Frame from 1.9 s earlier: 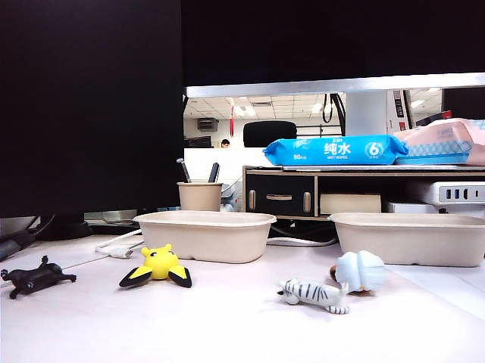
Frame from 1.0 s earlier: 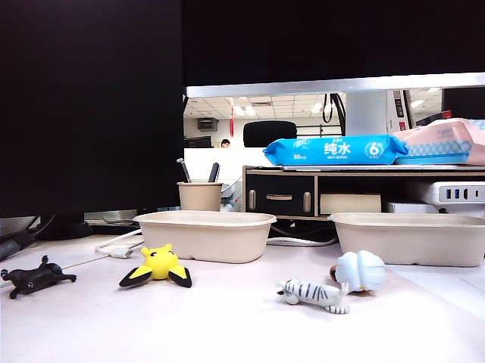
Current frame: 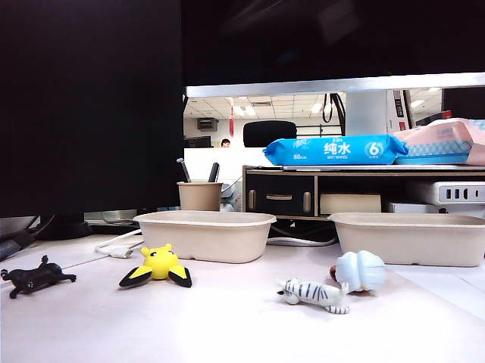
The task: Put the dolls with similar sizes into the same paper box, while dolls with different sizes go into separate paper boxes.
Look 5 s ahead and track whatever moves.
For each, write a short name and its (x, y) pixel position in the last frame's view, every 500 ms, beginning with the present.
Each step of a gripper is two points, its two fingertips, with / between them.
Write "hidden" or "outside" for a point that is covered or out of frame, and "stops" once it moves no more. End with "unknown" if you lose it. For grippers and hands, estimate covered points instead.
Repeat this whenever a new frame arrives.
black animal figurine: (38, 278) (38, 278) (38, 278) (38, 278) (37, 278) (33, 277) (24, 277) (19, 268) (23, 239) (75, 224) (135, 180)
robot's right gripper: (244, 18)/(244, 18) (27, 177)/(81, 210) (12, 220)/(72, 242) (5, 255)/(54, 270) (16, 267)/(65, 280) (18, 259)/(64, 273) outside/(43, 284) (2, 277)/(20, 283) (20, 237)/(32, 241) (70, 233)/(82, 236) (133, 176)/(143, 178)

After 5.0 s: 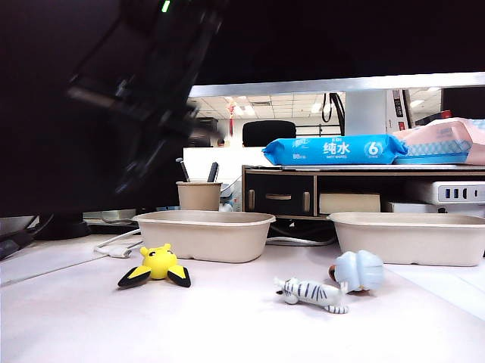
black animal figurine: (128, 184) (203, 142) (258, 136) (323, 139) (359, 145) hidden hidden hidden hidden hidden hidden
robot's left gripper: outside outside (29, 162)/(29, 162) (45, 160)/(45, 160) (45, 160)/(45, 160) (45, 160)/(45, 160) (43, 160)/(43, 160) (7, 164)/(7, 164) outside (2, 207)/(2, 207) (11, 226)/(11, 226)
robot's right gripper: (125, 182)/(135, 184) (200, 147)/(207, 148) (252, 144)/(259, 143) (329, 146)/(335, 144) (362, 162)/(369, 160) (382, 189)/(397, 182) (306, 186)/(308, 186) (157, 207)/(195, 210) (136, 255)/(186, 255) (127, 265)/(178, 264) (141, 265)/(171, 264)

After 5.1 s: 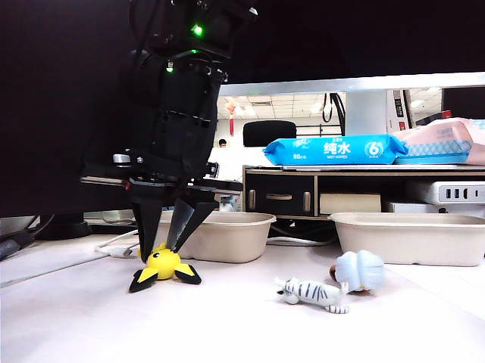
yellow Pichu doll: (163, 267) (148, 216) (177, 196) hidden hidden hidden hidden hidden hidden hidden hidden
white striped tiger figurine: (313, 294) (313, 294) (313, 294) (313, 294) (313, 294) (313, 294) (313, 294) (313, 294) (313, 294) (313, 294) (307, 277)
robot's left gripper: (11, 226)/(11, 226) (11, 219)/(11, 219) (4, 187)/(4, 187) (5, 214)/(5, 214) (30, 271)/(30, 271) (41, 282)/(41, 282) (41, 282)/(41, 282) (41, 282)/(41, 282) (48, 287)/(48, 287) (48, 287)/(48, 287) (50, 280)/(50, 280)
robot's right gripper: (146, 263)/(163, 262) (123, 187)/(137, 189) (175, 179)/(187, 180) (176, 183)/(204, 186) (207, 153)/(237, 153) (313, 237)/(340, 225) (304, 259)/(329, 246) (289, 281)/(314, 267) (302, 294)/(326, 280) (296, 312)/(320, 300) (304, 310)/(314, 305)

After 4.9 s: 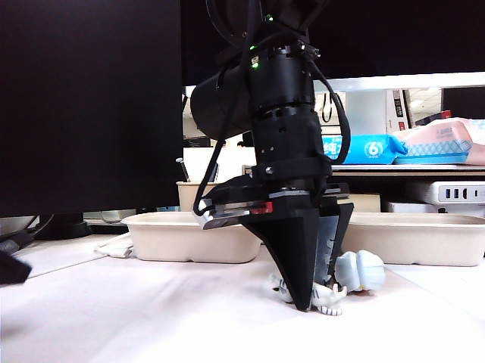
white striped tiger figurine: (308, 294) (308, 225) (371, 194) hidden hidden hidden hidden hidden hidden hidden hidden
pale blue-haired doll: (358, 272) (358, 272) (358, 272) (358, 272) (358, 272) (358, 272) (358, 272) (355, 272) (342, 271) (318, 268) (250, 196)
robot's left gripper: (49, 285)/(49, 285) (57, 219)/(57, 219) (53, 152)/(53, 152) (56, 172)/(56, 172) (39, 325)/(39, 325) (47, 292)/(47, 292) (43, 274)/(43, 274) (25, 260)/(25, 260) (25, 258)/(25, 258) (28, 240)/(28, 240) (28, 197)/(28, 197)
robot's right gripper: (304, 311)/(314, 306) (300, 235)/(310, 233) (369, 197)/(379, 195) (388, 195)/(408, 193) (333, 201)/(366, 202) (357, 252)/(402, 249) (333, 252)/(379, 250) (332, 279)/(377, 275) (330, 281)/(363, 279) (304, 273)/(334, 275) (236, 195)/(261, 205)

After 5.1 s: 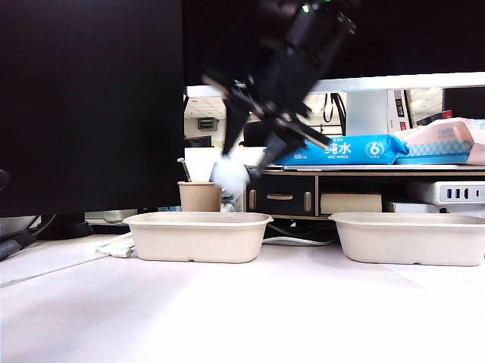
pale blue-haired doll: (231, 175) (218, 198) (201, 218) (184, 230) stops
robot's left gripper: (19, 191)/(19, 191) outside outside outside outside stops
robot's right gripper: (222, 170)/(244, 181) (206, 192)/(227, 202) (198, 192)/(226, 205) (225, 60)/(225, 60) outside outside outside outside outside outside outside

